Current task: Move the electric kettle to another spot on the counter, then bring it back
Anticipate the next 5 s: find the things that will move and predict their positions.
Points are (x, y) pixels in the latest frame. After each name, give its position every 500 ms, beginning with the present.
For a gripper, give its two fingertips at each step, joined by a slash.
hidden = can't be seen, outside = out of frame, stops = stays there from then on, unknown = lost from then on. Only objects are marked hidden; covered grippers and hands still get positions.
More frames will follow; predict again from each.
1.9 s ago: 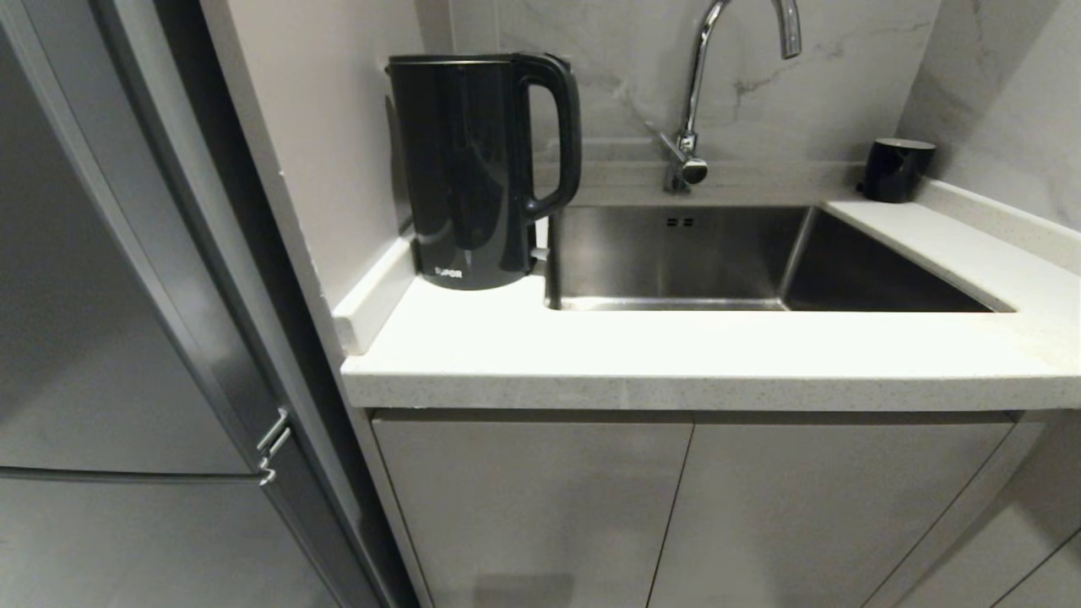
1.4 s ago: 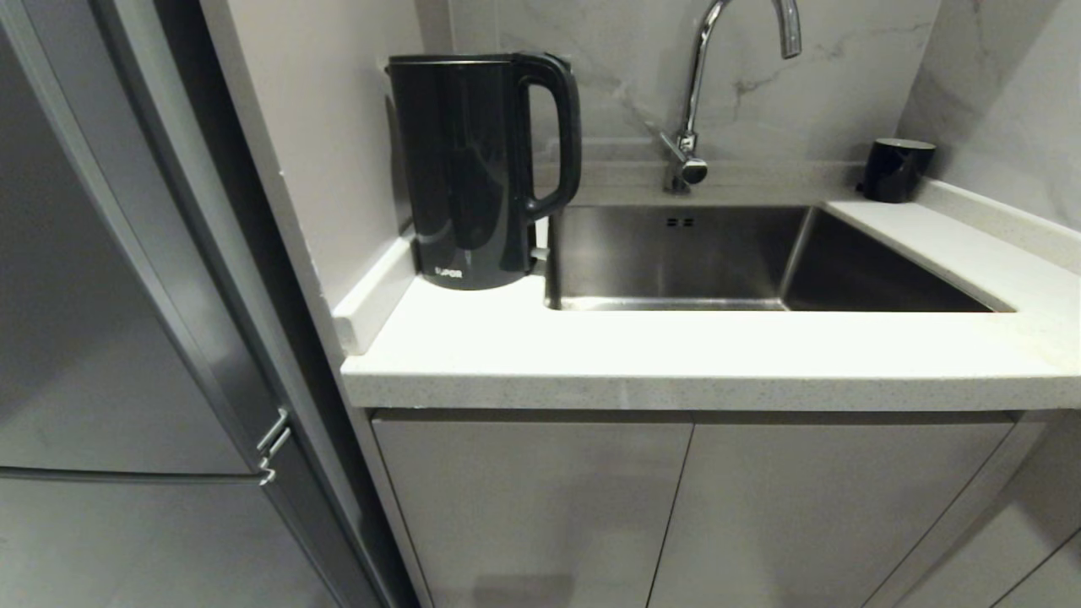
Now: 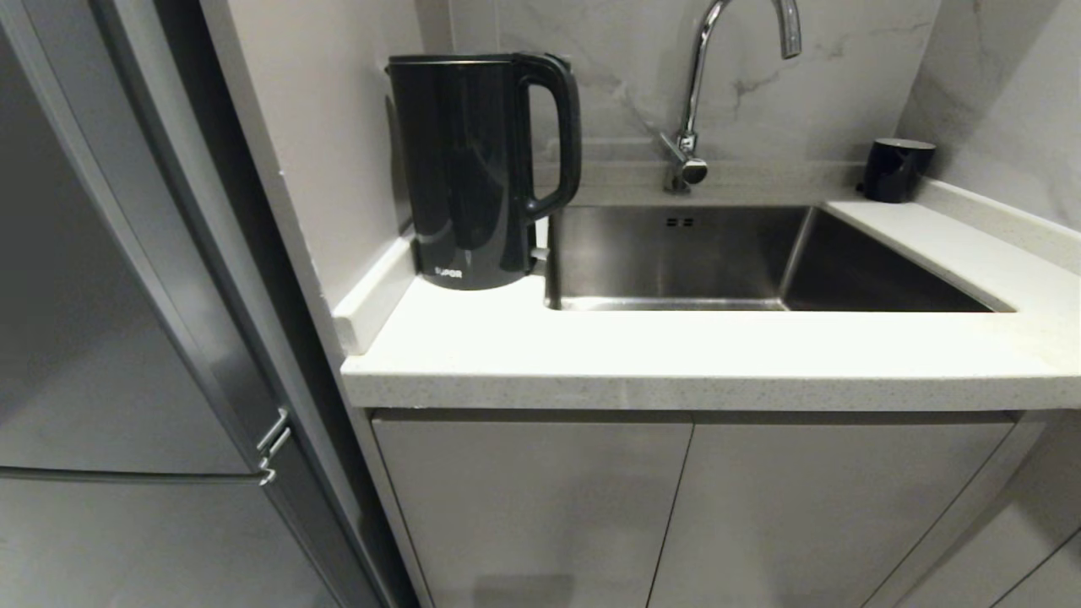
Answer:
black electric kettle: (478, 169) (478, 169) (480, 189) (482, 213) (486, 267) (491, 319) (493, 355) (496, 372) (497, 388) stops

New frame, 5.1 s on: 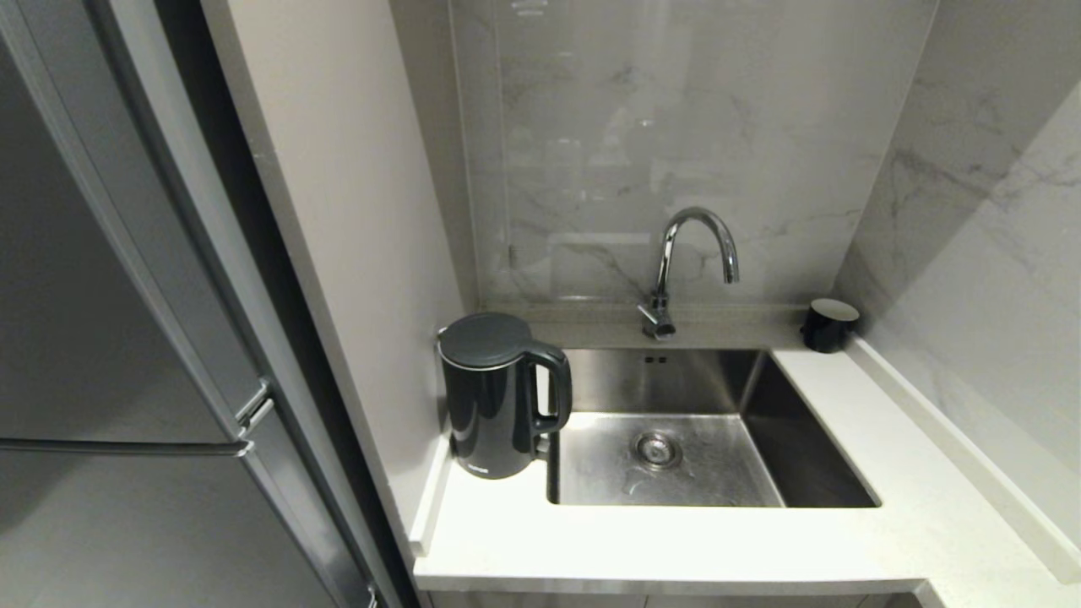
black electric kettle: (498, 395) (414, 415) (329, 435) (296, 443) stops
robot's left gripper: outside outside outside outside outside outside (165, 427)/(168, 427) (258, 424)/(261, 424) (308, 458)/(311, 458) (319, 479)/(322, 479) (344, 470)/(349, 469)

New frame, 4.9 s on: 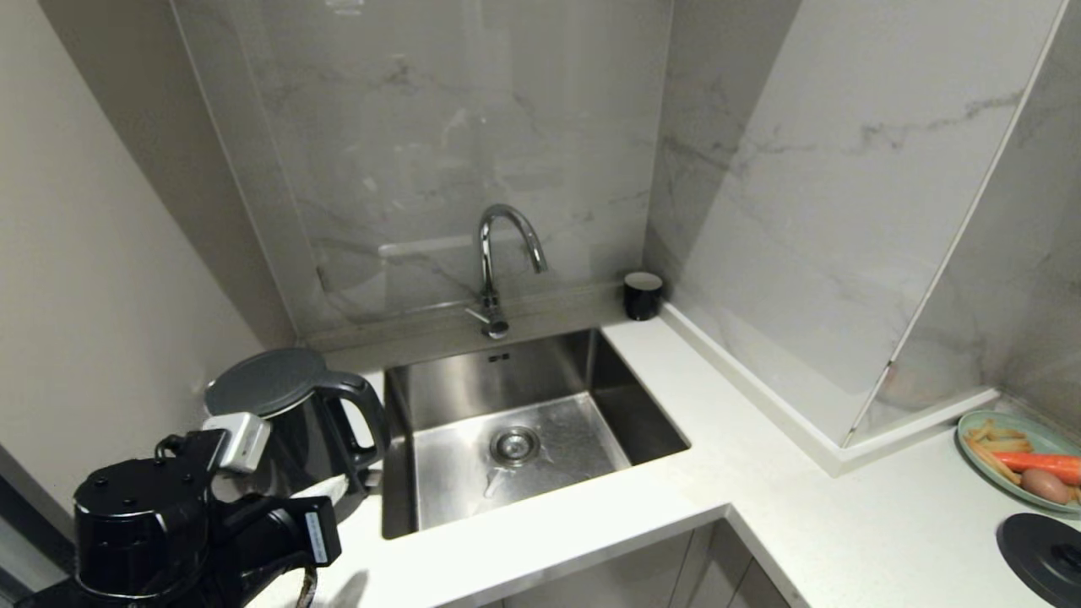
robot's left gripper: (338, 478)/(341, 478) (326, 465)/(369, 460) (327, 450)/(393, 442) (335, 437)/(407, 428) (344, 430)/(417, 421) (348, 420)/(421, 410) (349, 411)/(420, 403) (350, 410)/(421, 403) (362, 411)/(433, 406) (359, 401)/(429, 395) (368, 396)/(419, 391)

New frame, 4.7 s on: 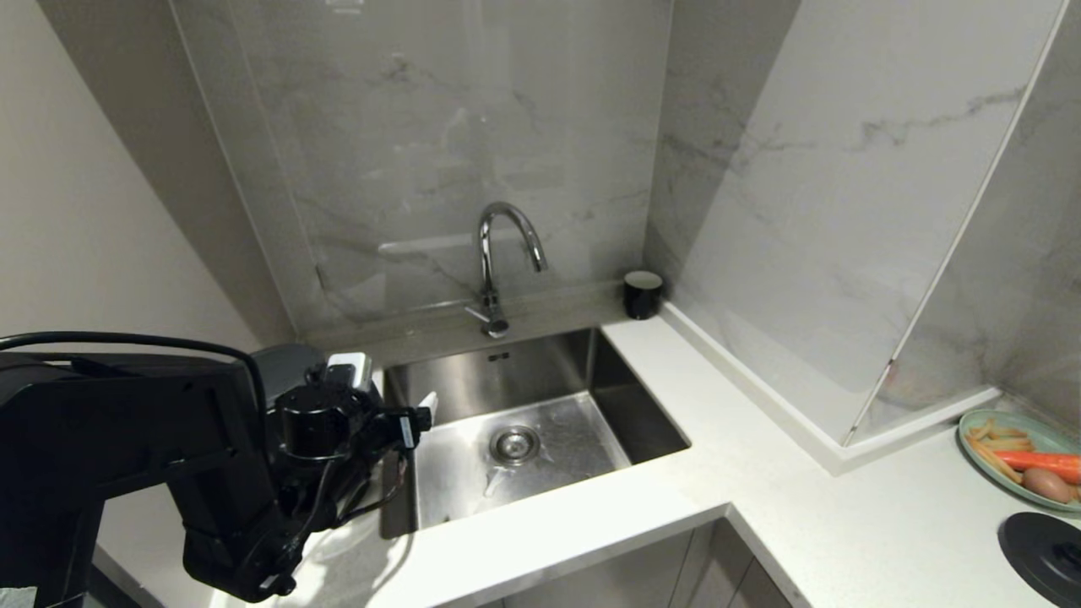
black electric kettle: (299, 441) (302, 439) (305, 437) (307, 431) (309, 424) (313, 420) (314, 414) (309, 414) (311, 414) (314, 420) (307, 433)
robot's left gripper: (359, 397)/(429, 391) (374, 395)/(412, 392) (386, 394)/(400, 393) (381, 384)/(397, 383) (380, 375)/(396, 374) (392, 368)/(410, 369) (399, 357)/(417, 358) (403, 357)/(422, 358) (404, 356)/(422, 357) (405, 358)/(423, 360) (393, 378)/(413, 380)

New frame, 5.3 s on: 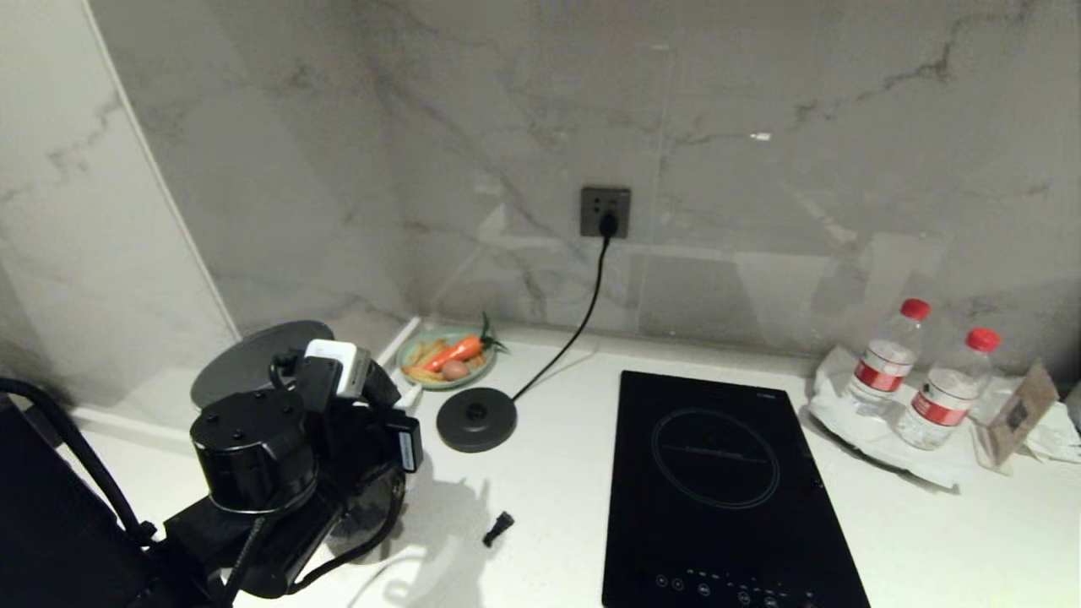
black electric kettle: (299, 436) (332, 416) (374, 387) (424, 363) (456, 364) (469, 363) (477, 362) (472, 360) (471, 364) stops
robot's left gripper: (389, 380)/(409, 382) (409, 371)/(429, 373) (465, 342)/(486, 345) (505, 319)/(524, 322) (530, 326)/(547, 329) (546, 324)/(563, 328) (546, 331)/(562, 335) (536, 329)/(551, 332) (533, 342)/(548, 346) (529, 343)/(551, 349) (517, 331)/(564, 344)

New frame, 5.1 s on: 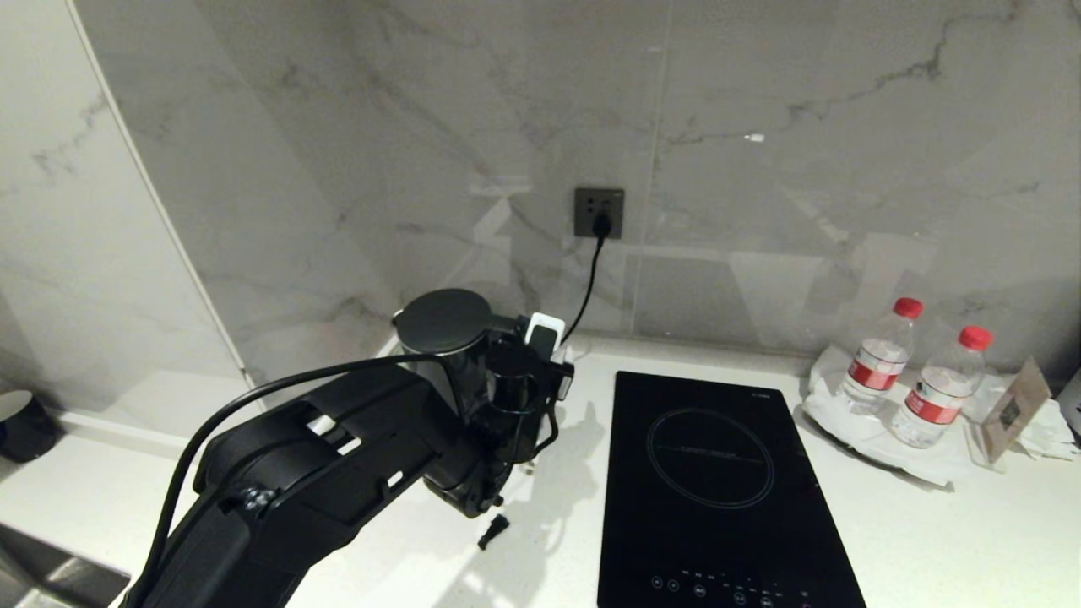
robot's left gripper: (515, 327)/(567, 341) (516, 319)/(574, 336) (521, 314)/(581, 333) (528, 316)/(587, 338) (532, 315)/(591, 338) (533, 318)/(591, 341) (527, 325)/(585, 347) (515, 346)/(574, 365) (505, 362)/(568, 382) (534, 413)/(602, 438) (547, 424)/(617, 450)

